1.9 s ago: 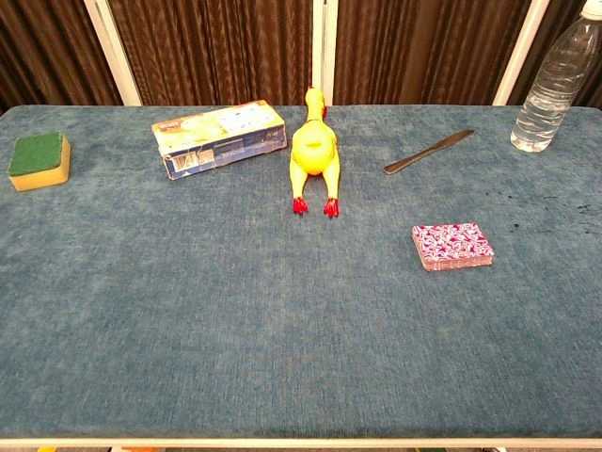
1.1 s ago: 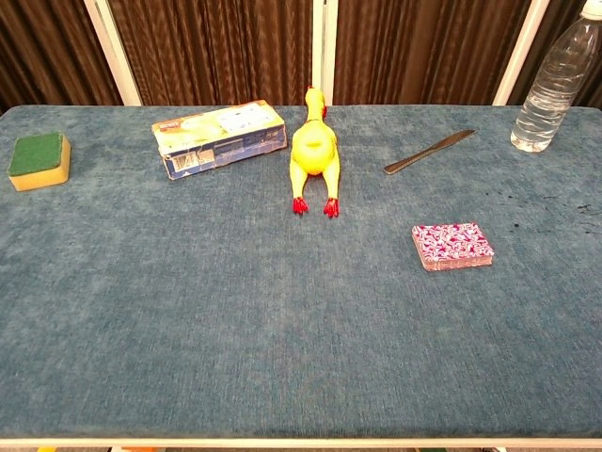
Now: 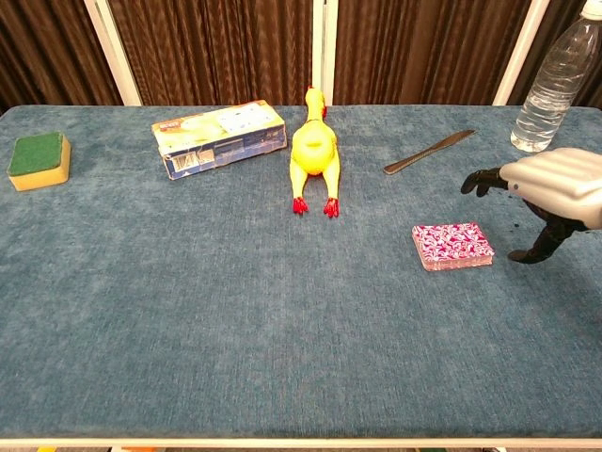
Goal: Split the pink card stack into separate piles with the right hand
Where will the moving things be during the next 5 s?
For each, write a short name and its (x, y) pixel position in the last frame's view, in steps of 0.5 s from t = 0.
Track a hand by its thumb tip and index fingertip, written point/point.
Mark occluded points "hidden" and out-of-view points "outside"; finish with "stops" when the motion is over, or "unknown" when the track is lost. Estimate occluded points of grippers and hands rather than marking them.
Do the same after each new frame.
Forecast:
pink patterned card packet: (452, 244) (452, 244) (452, 244) (452, 244) (451, 243) (451, 239) (449, 237) (464, 198) (492, 179) (521, 199) (535, 223)
right robot hand: (509, 256)/(464, 192) (479, 265)/(436, 204) (459, 266)/(425, 218) (456, 265)/(428, 224) (455, 264)/(429, 225) (454, 261)/(428, 221) (453, 258)/(427, 219) (467, 219)/(444, 179) (494, 198)/(472, 161) (524, 218)/(498, 183) (540, 242)/(510, 207)

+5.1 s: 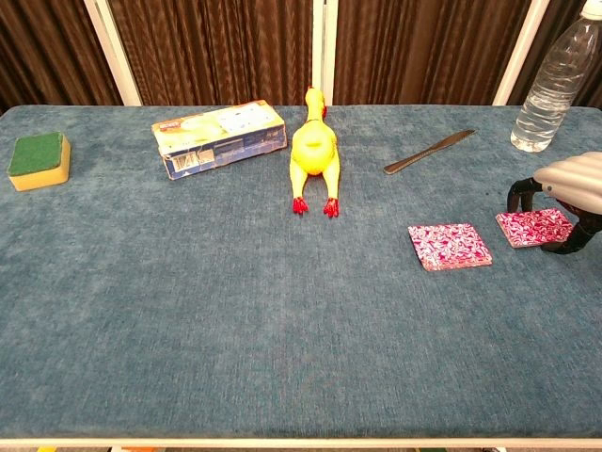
pink patterned card packet: (451, 246) (451, 246) (451, 246) (451, 246) (451, 246) (451, 246) (451, 246) (449, 243) (446, 239) (452, 269) (468, 305)
right robot hand: (542, 247)/(512, 212) (539, 250)/(491, 194) (499, 250)/(448, 190) (464, 264)/(414, 210) (462, 268)/(417, 219) (461, 268)/(423, 225) (459, 266)/(425, 227) (457, 263)/(426, 225) (453, 259)/(422, 221) (465, 293)/(424, 251) (483, 331)/(440, 285)

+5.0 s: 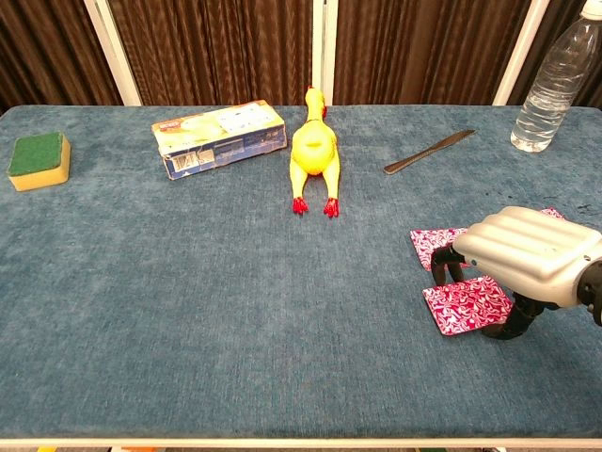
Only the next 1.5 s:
right robot hand: (483, 331)/(440, 285) (490, 334)/(425, 267) (499, 289)/(434, 214) outside

